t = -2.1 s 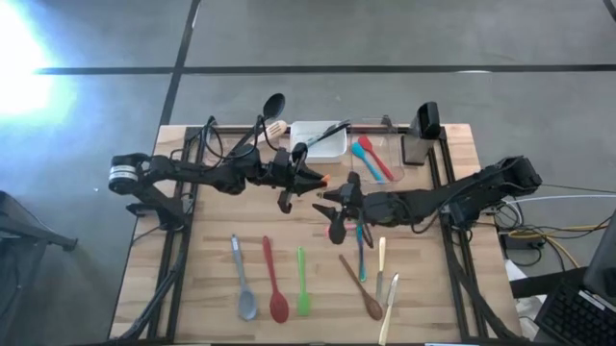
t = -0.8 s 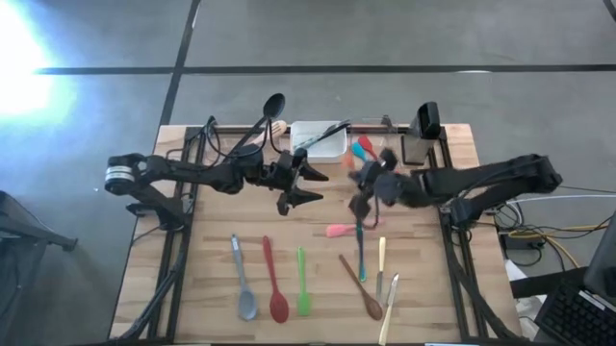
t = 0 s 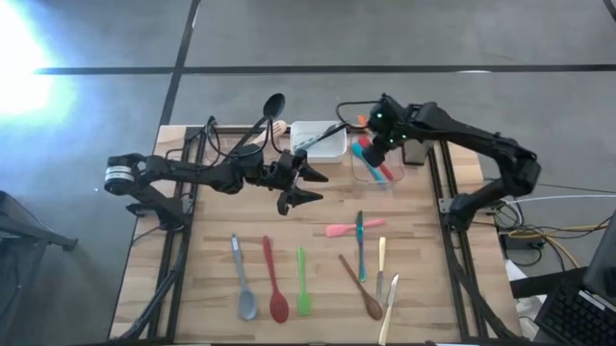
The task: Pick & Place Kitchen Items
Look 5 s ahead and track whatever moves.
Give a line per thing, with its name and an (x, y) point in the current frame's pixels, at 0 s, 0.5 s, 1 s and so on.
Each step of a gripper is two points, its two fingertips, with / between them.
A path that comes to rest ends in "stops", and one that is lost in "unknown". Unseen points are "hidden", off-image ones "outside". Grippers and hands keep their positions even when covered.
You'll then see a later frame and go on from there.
orange silicone brush: (371, 134) (371, 146) (372, 156) stops
robot's left gripper: (328, 179)/(323, 195) (328, 180)/(323, 195) (328, 181)/(323, 196) (328, 181)/(323, 196) (328, 181)/(323, 196) (328, 181)/(323, 196) (328, 182)/(323, 196) (327, 186)/(323, 200) (321, 197)/(318, 212) (310, 209)/(307, 224) (309, 209)/(306, 223)
robot's right gripper: (374, 147)/(374, 146) (376, 161)/(376, 161) (376, 163)/(376, 163) (378, 161)/(378, 161) (376, 157)/(379, 155) (374, 151)/(377, 147) (381, 171)/(382, 167) (388, 212)/(389, 209) (371, 242)/(374, 238) (366, 249)/(375, 241) (358, 247)/(367, 240)

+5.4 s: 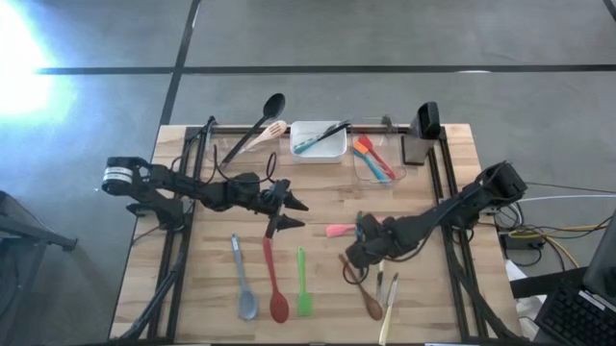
iridescent metal knife: (361, 246) (361, 246) (361, 246) (360, 246) (362, 244) (364, 242) (366, 241) (363, 237) (357, 223) (352, 208) (347, 192)
robot's left gripper: (309, 210)/(306, 224) (309, 210)/(306, 224) (309, 210)/(306, 224) (309, 210)/(306, 224) (309, 210)/(305, 224) (308, 211)/(305, 225) (307, 215)/(304, 228) (307, 216)/(303, 228) (307, 216)/(303, 229) (308, 205)/(308, 218) (317, 188)/(316, 202)
robot's right gripper: (356, 245)/(366, 238) (355, 246)/(367, 237) (354, 245)/(365, 237) (356, 244)/(365, 237) (361, 243)/(364, 240) (362, 242)/(363, 241) (364, 240)/(365, 239) (360, 235)/(362, 234) (354, 224)/(355, 223) (344, 205)/(346, 203) (348, 189)/(349, 188)

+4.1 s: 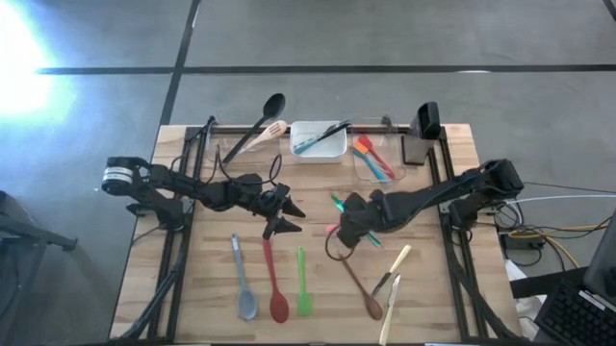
iridescent metal knife: (355, 220) (351, 204) (346, 189) (349, 201) (354, 216) (356, 221) (355, 220) (353, 220) (352, 220) (352, 211) (360, 151)
robot's left gripper: (306, 216)/(303, 229) (310, 199)/(310, 212) (321, 186)/(320, 201) (342, 198)/(335, 214) (349, 217)/(334, 231) (354, 220)/(336, 233) (358, 230)/(338, 242) (356, 234)/(348, 240) (352, 238)/(351, 238) (349, 227)/(348, 227) (346, 164)/(346, 165)
robot's right gripper: (352, 219)/(353, 218) (345, 200)/(346, 198) (346, 189)/(347, 187) (349, 205)/(349, 202) (351, 218)/(351, 215) (354, 224)/(353, 222) (354, 224)/(353, 221) (354, 224)/(353, 222) (353, 223)/(353, 223) (375, 212)/(374, 212) (382, 208)/(382, 207)

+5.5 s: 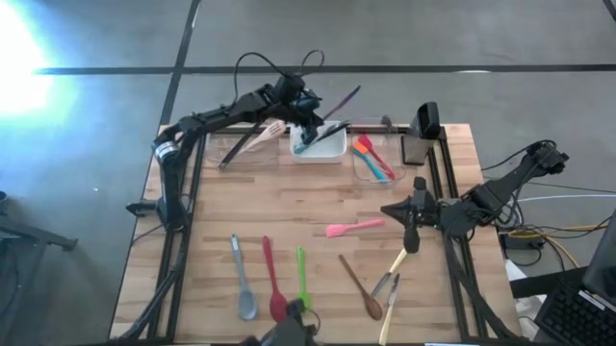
iridescent metal knife: (331, 112) (328, 124) (326, 133) (324, 135) stops
robot's left gripper: (322, 122)/(322, 123) (319, 132)/(319, 133) (313, 140)/(313, 141) (311, 142)/(311, 142) (310, 145)/(310, 145) (311, 143)/(313, 147) (314, 136)/(316, 140) (322, 134)/(324, 139) (324, 140)/(326, 146) (322, 153)/(323, 161) (322, 187)/(322, 194)

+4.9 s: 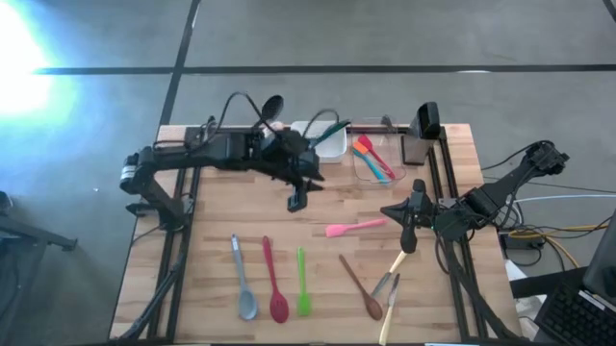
robot's left gripper: (323, 180)/(323, 188) (311, 205)/(311, 213) (280, 201)/(280, 209) (272, 206)/(272, 214) (257, 232)/(255, 239) (242, 253)/(238, 260) (242, 265)/(232, 276) (244, 269)/(233, 277) (251, 278)/(240, 285) (253, 286)/(245, 291) (249, 288)/(246, 290)

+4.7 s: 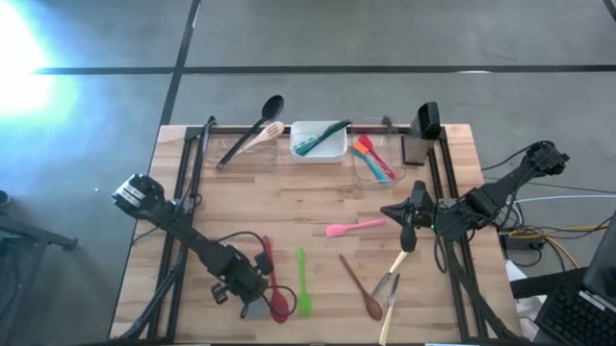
blue-gray spoon: (244, 284) (241, 281) (240, 273) (247, 257) (250, 220) (251, 168) (250, 136) stops
robot's left gripper: (251, 287)/(247, 290) (248, 288)/(245, 290) (247, 280)/(244, 282) (260, 265)/(258, 268) (279, 224)/(279, 227) (274, 157)/(275, 160) (250, 119)/(252, 121) (249, 118)/(251, 120) (248, 128)/(250, 130) (248, 133)/(249, 135) (245, 131)/(252, 138)

